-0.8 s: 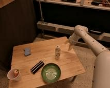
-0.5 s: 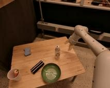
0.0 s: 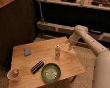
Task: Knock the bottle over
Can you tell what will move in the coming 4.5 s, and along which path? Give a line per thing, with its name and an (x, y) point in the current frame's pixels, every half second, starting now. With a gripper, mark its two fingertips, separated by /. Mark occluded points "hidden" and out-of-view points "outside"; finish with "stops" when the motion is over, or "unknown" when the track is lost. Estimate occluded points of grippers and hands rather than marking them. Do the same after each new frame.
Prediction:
clear plastic bottle: (58, 52) (58, 52) (58, 52) (58, 52) (58, 52) (58, 52) (58, 52) (58, 52) (57, 52) (50, 56)
robot's right gripper: (68, 50)/(65, 44) (68, 50)/(65, 44) (68, 50)/(65, 44) (68, 52)/(65, 47) (67, 53)/(67, 52) (64, 51)/(63, 51) (63, 50)/(63, 50) (63, 50)/(62, 49) (61, 49)/(61, 49) (53, 53)/(52, 53)

